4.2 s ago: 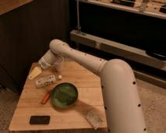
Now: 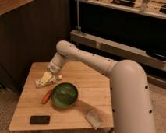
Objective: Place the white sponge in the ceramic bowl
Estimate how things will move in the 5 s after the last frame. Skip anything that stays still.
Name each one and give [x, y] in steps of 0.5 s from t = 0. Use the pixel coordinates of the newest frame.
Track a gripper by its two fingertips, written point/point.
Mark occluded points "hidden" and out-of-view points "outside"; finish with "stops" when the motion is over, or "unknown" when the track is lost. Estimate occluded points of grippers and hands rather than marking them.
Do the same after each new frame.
robot's right gripper: [41, 86]/[48, 77] [42, 87]/[50, 78] [44, 89]/[52, 80] [47, 90]/[54, 81] [49, 90]/[57, 82] [52, 90]/[59, 83] [53, 91]/[60, 84] [54, 92]/[61, 85] [56, 93]/[63, 86] [57, 93]/[64, 86] [62, 93]/[72, 82]

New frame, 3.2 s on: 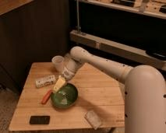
robot's right gripper: [54, 92]/[61, 85] [56, 92]/[63, 86] [57, 93]/[63, 86] [56, 93]/[66, 84] [69, 95]/[78, 83] [82, 108]/[92, 92] [85, 113]/[99, 100] [82, 114]/[95, 99] [81, 114]/[93, 99] [81, 116]/[92, 100] [78, 115]/[89, 100]

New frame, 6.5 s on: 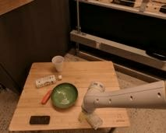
white sponge: [93, 120] [93, 120] [93, 120] [94, 120] [96, 119] [94, 117] [90, 113] [85, 108] [79, 103] [76, 101] [72, 100]
robot's right gripper: [80, 118]/[90, 103] [83, 119]/[94, 104] [87, 119]/[99, 105] [88, 120]/[98, 109] [92, 116]/[96, 112] [91, 112]/[91, 111] [86, 109]/[87, 108] [82, 104]/[83, 103] [75, 102]/[79, 98] [72, 98]/[73, 96] [66, 100]/[69, 95]

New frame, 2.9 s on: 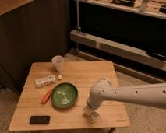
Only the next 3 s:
white sponge: [91, 114] [87, 109] [80, 104] [77, 101] [73, 100] [69, 100] [65, 100]
robot's right gripper: [88, 110]/[89, 109] [84, 105]/[84, 104] [76, 103]/[80, 99] [74, 99]/[75, 97] [68, 99]/[70, 95] [63, 101]/[69, 93] [59, 102]/[64, 93]

